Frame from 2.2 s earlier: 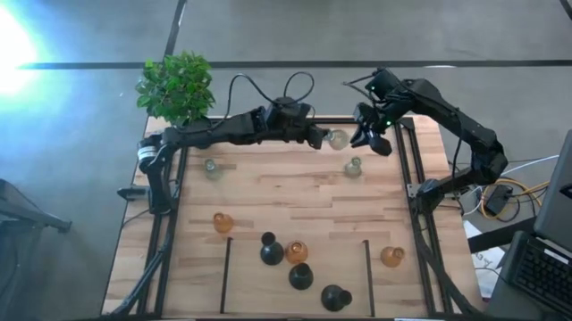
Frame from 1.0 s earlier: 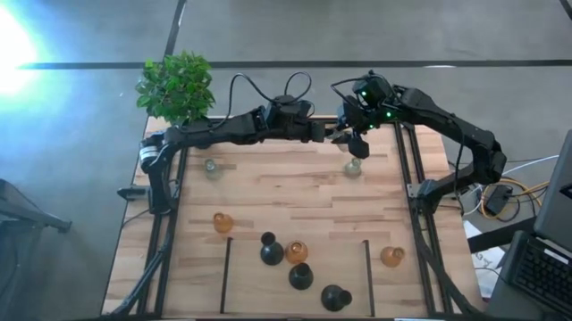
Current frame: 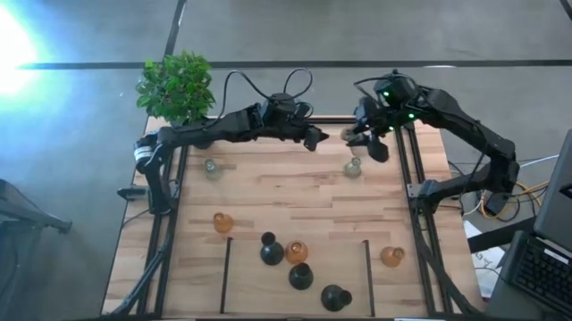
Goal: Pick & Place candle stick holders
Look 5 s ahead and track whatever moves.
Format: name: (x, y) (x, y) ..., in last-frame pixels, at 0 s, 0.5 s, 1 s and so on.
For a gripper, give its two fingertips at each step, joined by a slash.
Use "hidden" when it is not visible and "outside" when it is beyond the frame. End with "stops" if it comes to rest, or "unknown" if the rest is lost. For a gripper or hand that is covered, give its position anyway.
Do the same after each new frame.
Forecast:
clear glass candle holder: (349, 136) (360, 172) (345, 201) (342, 225) (336, 241) (331, 255) (332, 259) (328, 261) stops
robot's left gripper: (318, 128)/(325, 133) (274, 102)/(285, 109) (239, 106)/(248, 112) (233, 110)/(241, 116) stops
robot's right gripper: (345, 144)/(344, 138) (357, 172)/(353, 165) (342, 200)/(338, 193) (341, 227)/(337, 220) (331, 251)/(326, 244) (329, 262)/(324, 255) (330, 265)/(324, 258) (324, 267)/(319, 260) stops

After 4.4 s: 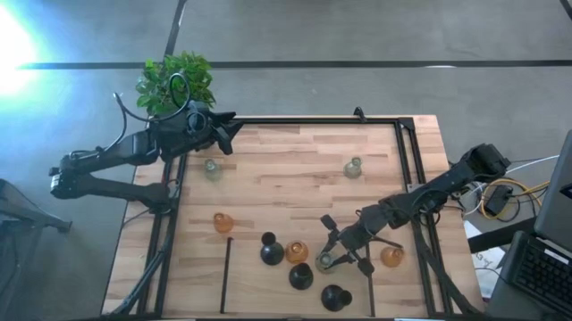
robot's right gripper: (323, 268)/(318, 261) (321, 266)/(316, 260) (320, 266)/(315, 259) (320, 265)/(314, 257) (318, 266)/(310, 255) (320, 267)/(314, 258) (323, 270)/(316, 262) (323, 271)/(313, 258) (336, 264)/(325, 251) (365, 241)/(360, 230) (393, 233)/(393, 227)

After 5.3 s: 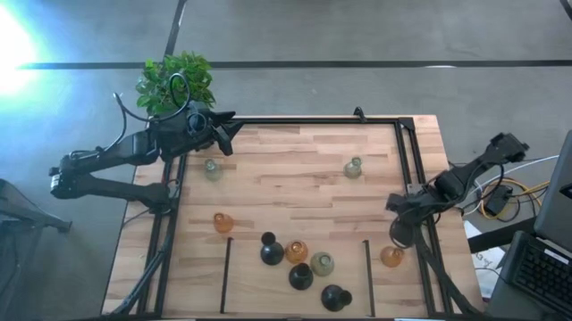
amber glass candle holder: (392, 257) (392, 257) (392, 257) (393, 255) (400, 251) (387, 242) (369, 251) (358, 260) (356, 268) (353, 272) (351, 274)
robot's right gripper: (393, 237)/(394, 234) (400, 243)/(402, 240) (403, 251)/(406, 246) (400, 252)/(402, 248) (406, 253)/(406, 252) (402, 232)/(402, 231) (382, 245)/(382, 245) (368, 258)/(368, 258) (365, 262)/(365, 261) (361, 267)/(361, 267) (359, 270)/(358, 269)

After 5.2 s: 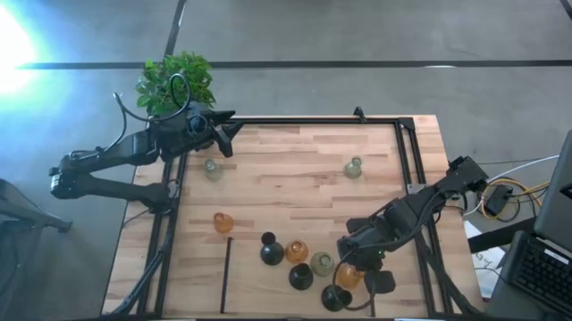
robot's right gripper: (359, 270)/(358, 269) (359, 274)/(359, 273) (360, 273)/(360, 272) (361, 274)/(360, 271) (361, 275)/(360, 272) (360, 275)/(359, 272) (359, 277)/(357, 268) (358, 279)/(355, 270) (355, 282)/(352, 273) (358, 275)/(355, 266) (357, 226)/(356, 217)

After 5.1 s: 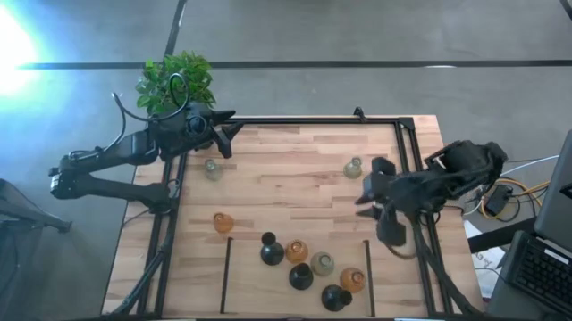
robot's right gripper: (357, 215)/(356, 207) (336, 238)/(335, 233) (326, 249)/(324, 244) (320, 256)/(318, 252) (316, 256)/(314, 252) (318, 257)/(317, 253) (328, 211)/(328, 207) (356, 178)/(357, 175) (357, 164)/(359, 163) (358, 157)/(360, 156) (357, 158)/(363, 156)

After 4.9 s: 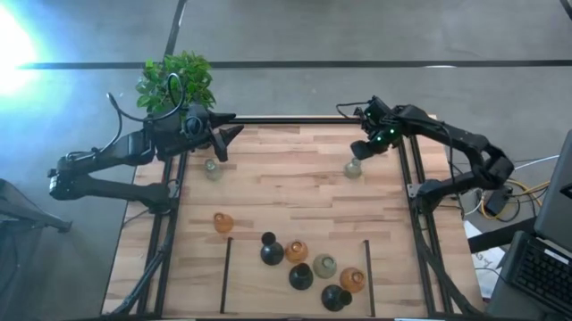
clear glass candle holder: (353, 168) (353, 168) (351, 162) (341, 159) (317, 162) (293, 164) (280, 167) (280, 169) stops
robot's left gripper: (233, 114)/(241, 124) (234, 115)/(242, 126) (235, 116)/(242, 128) (248, 131)/(252, 144) (263, 141)/(265, 155) (265, 148)/(265, 162) (272, 157)/(272, 171) (282, 160)/(281, 173) (288, 164)/(285, 176) stops
robot's right gripper: (358, 156)/(363, 154) (356, 161)/(360, 159) (357, 162)/(358, 161) (354, 148)/(355, 147) (330, 153)/(331, 153) (297, 156)/(297, 156) (290, 160)/(290, 160) stops

